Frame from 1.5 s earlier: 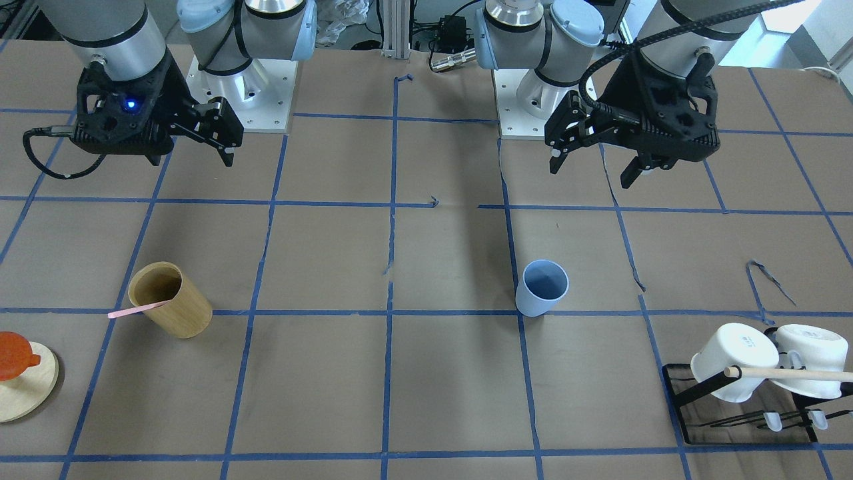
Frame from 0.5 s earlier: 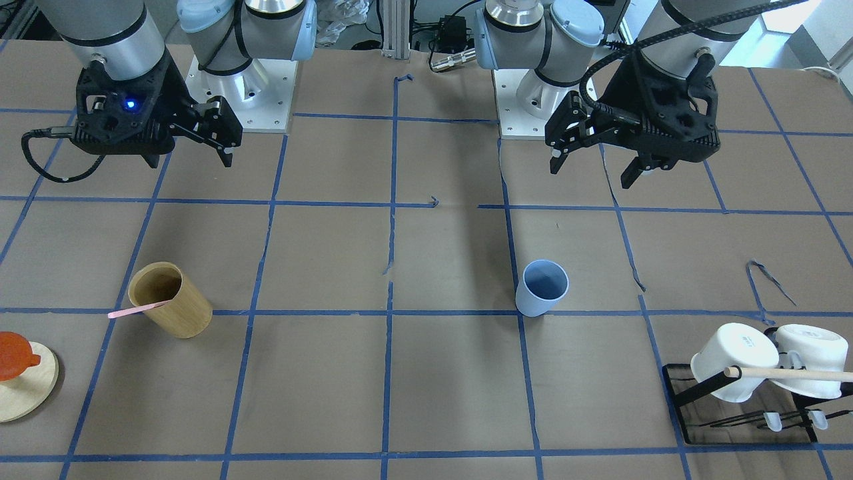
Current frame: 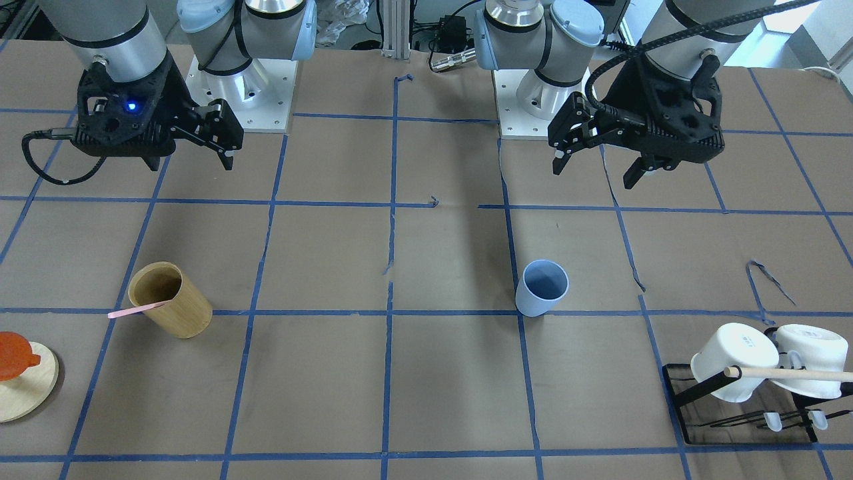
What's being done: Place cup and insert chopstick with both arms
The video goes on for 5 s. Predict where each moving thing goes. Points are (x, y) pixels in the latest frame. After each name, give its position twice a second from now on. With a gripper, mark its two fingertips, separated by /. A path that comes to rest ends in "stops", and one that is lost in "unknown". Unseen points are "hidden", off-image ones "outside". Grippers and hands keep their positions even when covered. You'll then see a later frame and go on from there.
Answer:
robot's left gripper: (623, 182)/(558, 170) (623, 182)/(559, 170) (624, 183)/(559, 170) (625, 185)/(561, 170) (627, 185)/(564, 170) (627, 186)/(564, 171) (618, 209)/(557, 200) (579, 278)/(523, 276) (556, 293)/(505, 292) (545, 290)/(501, 289) (522, 293)/(518, 293)
robot's right gripper: (228, 166)/(161, 166) (228, 167)/(161, 168) (224, 175)/(156, 176) (225, 180)/(156, 180) (223, 182)/(155, 182) (170, 212)/(104, 206) (161, 284)/(100, 277) (158, 317)/(101, 311) (144, 318)/(118, 314) (140, 311)/(122, 308) (137, 313)/(118, 311)

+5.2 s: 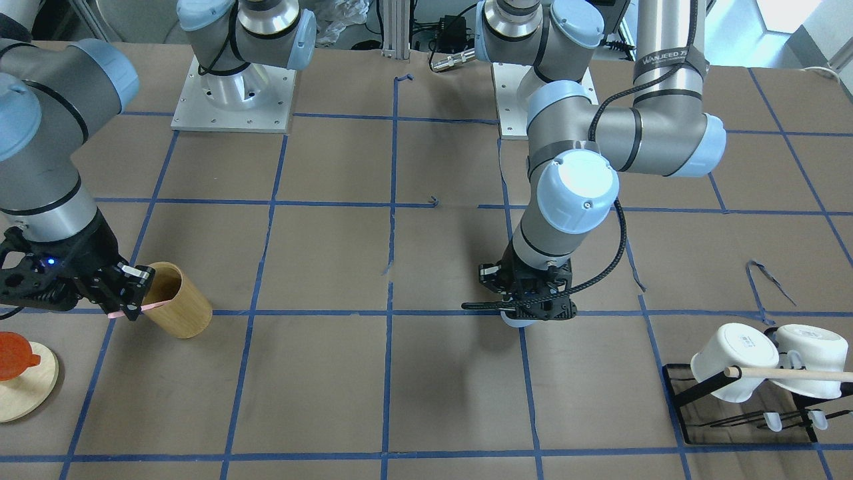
light blue cup: (525, 300) (457, 294) (408, 286) (392, 275) (387, 274) stops
pink chopstick: (144, 308) (146, 308) (146, 303) (140, 290) (127, 259) (130, 232) (257, 243) (336, 245) (368, 245) (376, 245) (377, 264)
robot's left gripper: (513, 295)/(510, 295) (434, 293)/(431, 293) (387, 280)/(384, 280) (374, 270)/(369, 270) (394, 279)/(361, 279) (449, 249)/(387, 243) (492, 188)/(425, 180) (534, 172)/(470, 164) (550, 172)/(486, 165) (565, 177)/(500, 171) (570, 178)/(506, 173)
robot's right gripper: (137, 314)/(117, 312) (132, 318)/(123, 317) (122, 320)/(116, 320) (101, 307)/(94, 307) (61, 264)/(54, 263) (74, 241)/(66, 240) (219, 242)/(211, 241) (323, 238)/(316, 237) (351, 238)/(345, 236) (358, 241)/(352, 240) (361, 249)/(353, 247)

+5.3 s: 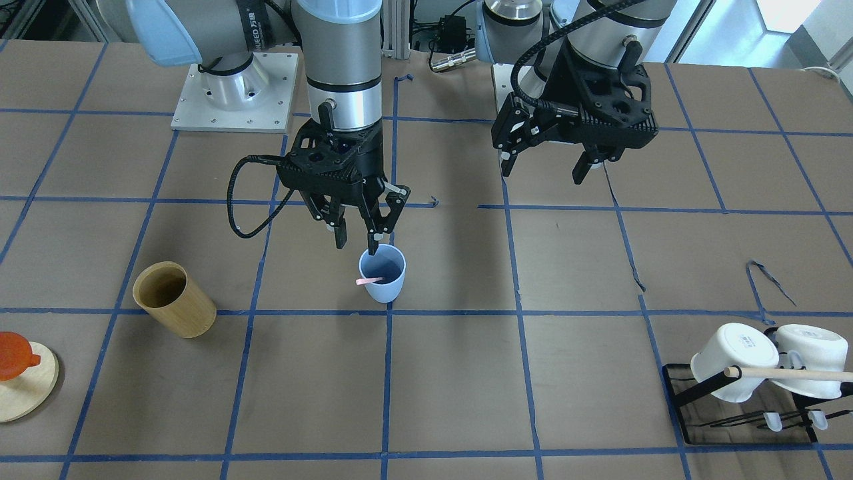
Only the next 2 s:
robot's right gripper: (370, 250)/(342, 245) (356, 247)/(294, 233) (289, 215)/(225, 203) (245, 197)/(178, 197) (244, 184)/(177, 186)

